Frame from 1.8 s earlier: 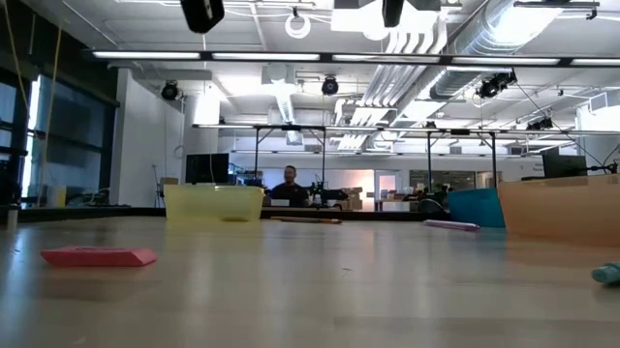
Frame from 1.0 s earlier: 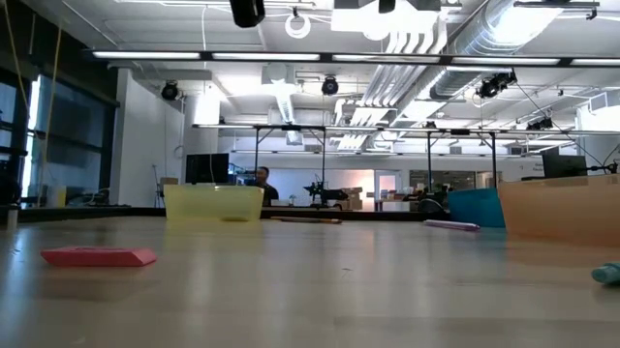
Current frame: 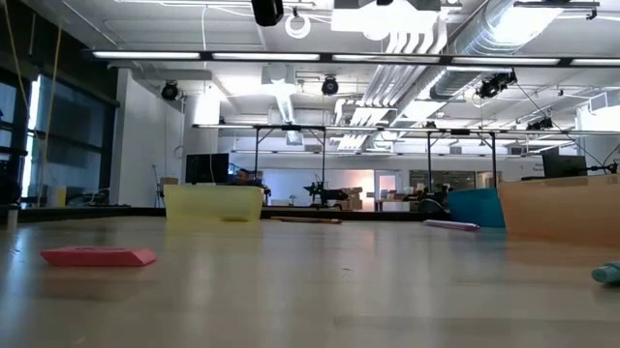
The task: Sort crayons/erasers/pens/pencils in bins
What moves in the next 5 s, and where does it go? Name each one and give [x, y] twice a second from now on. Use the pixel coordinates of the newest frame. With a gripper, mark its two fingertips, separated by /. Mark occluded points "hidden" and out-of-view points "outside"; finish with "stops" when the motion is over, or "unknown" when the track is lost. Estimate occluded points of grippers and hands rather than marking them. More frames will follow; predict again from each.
dark pen: hidden hidden [444, 37] hidden hidden [575, 237] stops
robot's left gripper: outside outside outside outside [285, 8]/[286, 7] [249, 33]/[249, 33] [234, 32]/[234, 32] [232, 45]/[232, 45] [226, 52]/[226, 52] [233, 49]/[233, 49] [234, 48]/[234, 48]
robot's right gripper: outside outside [483, 90]/[484, 91] [551, 199]/[552, 199] [557, 213]/[564, 214] [533, 165]/[549, 169] [431, 109]/[431, 109] [401, 147]/[401, 148] [418, 187]/[431, 190] [442, 210]/[456, 210] [444, 216]/[458, 216]

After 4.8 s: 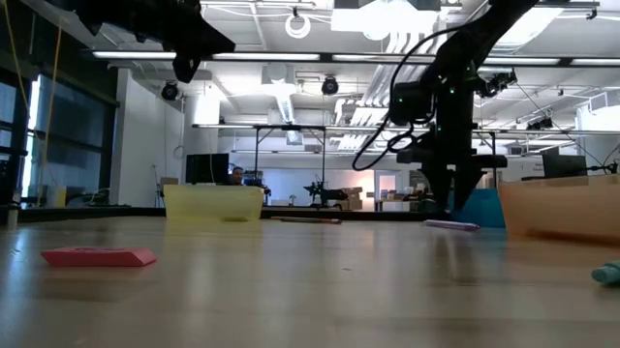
lilac pen: [451, 225] [450, 225] [441, 214] [390, 141] [340, 61] [326, 22] [324, 7] [313, 10] [256, 18] [104, 29] hidden
robot's left gripper: [234, 48]/[234, 48] [234, 46]/[234, 46] [234, 44]/[234, 44] [253, 41]/[253, 34] [280, 22]/outside [300, 15]/outside outside outside [280, 3]/[280, 1] [151, 26]/[152, 23] outside
robot's right gripper: [443, 210]/[456, 210] [438, 228]/[451, 228] [440, 225]/[441, 225] [384, 141]/[385, 142] [332, 56]/[333, 58] [321, 12]/[321, 15] [319, 0]/[320, 3] outside/[320, 9] outside/[347, 15] [357, 48]/[357, 48] [357, 47]/[357, 47]

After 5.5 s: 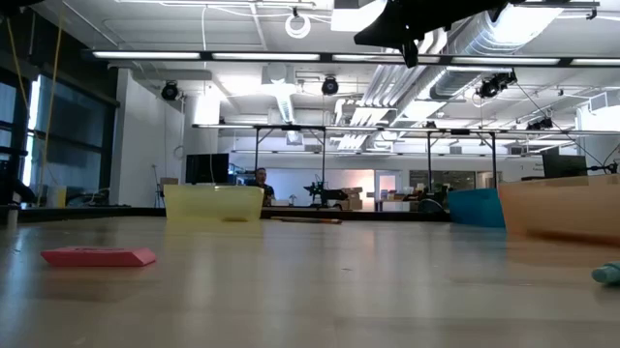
robot's left gripper: outside outside outside outside outside [15, 20]/[14, 18] [175, 48]/[175, 48] [211, 67]/[211, 67] [221, 66]/[221, 66] stops
robot's right gripper: [354, 41]/[354, 41] [354, 40]/[354, 40] [354, 40]/[354, 40] [354, 41]/[354, 41] [355, 43]/[355, 43] [355, 43]/[355, 43] [356, 44]/[356, 44] [343, 103]/[343, 103] [330, 183]/[332, 184] [328, 216]/[336, 217] [332, 221]/[339, 222]

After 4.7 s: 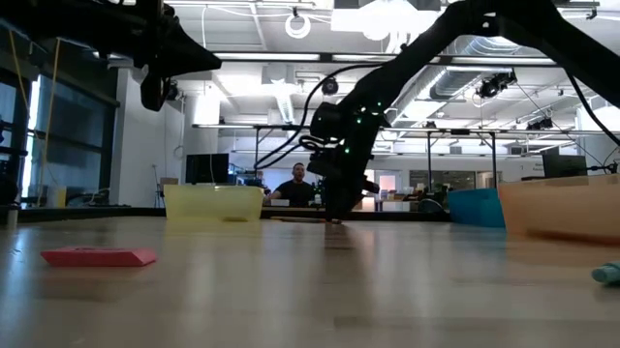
yellow pencil: [306, 220] [307, 220] [313, 219] [325, 192] [380, 136] [503, 167] [516, 178] hidden hidden hidden hidden
robot's right gripper: [329, 219]/[336, 221] [339, 224]/[345, 225] [345, 223]/[346, 224] [358, 189]/[359, 189] [410, 130]/[411, 130] [531, 153]/[532, 153] [551, 178]/[553, 178] [539, 188]/[540, 188] [541, 188]/[542, 187] [543, 193]/[544, 193] [539, 188]/[548, 188]

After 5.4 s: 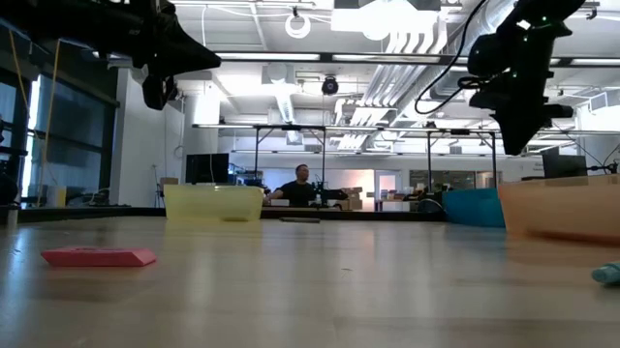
robot's left gripper: [221, 63]/[221, 63] [221, 72]/[221, 72] [218, 83]/[218, 83] [210, 96]/[210, 96] stops
robot's right gripper: [510, 155]/[514, 156] [487, 173]/[487, 173] [449, 134]/[449, 134] [359, 127]/[359, 127] [311, 185]/[313, 186] [311, 219]/[318, 220] [314, 220]/[318, 221] [324, 224]/[326, 224] stops

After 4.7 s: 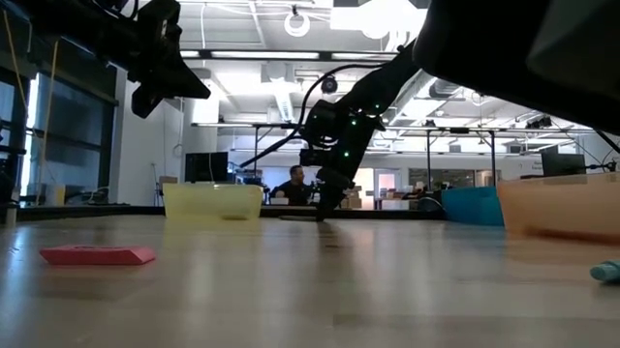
dark gray crayon: [300, 219] [300, 219] [300, 219] [300, 219] [299, 220] [298, 220] [287, 222] [268, 222] [258, 222] [254, 223] [252, 223]
robot's left gripper: [210, 97]/[210, 97] [210, 97]/[210, 97] [210, 96]/[210, 96] [210, 96]/[210, 96] [211, 95]/[211, 95] [210, 96]/[210, 96] [210, 97]/[210, 97] [231, 120]/[231, 120] [252, 182]/[257, 179] [247, 209]/[267, 204] [245, 222]/[266, 217]
robot's right gripper: [321, 223]/[322, 222] [324, 222]/[325, 221] [326, 198]/[326, 198] [307, 193]/[311, 194] [315, 219]/[319, 220] [316, 218]/[318, 219] [343, 206]/[343, 206] [366, 152]/[366, 152] [409, 105]/[409, 105] [413, 87]/[413, 87] [412, 84]/[412, 84]

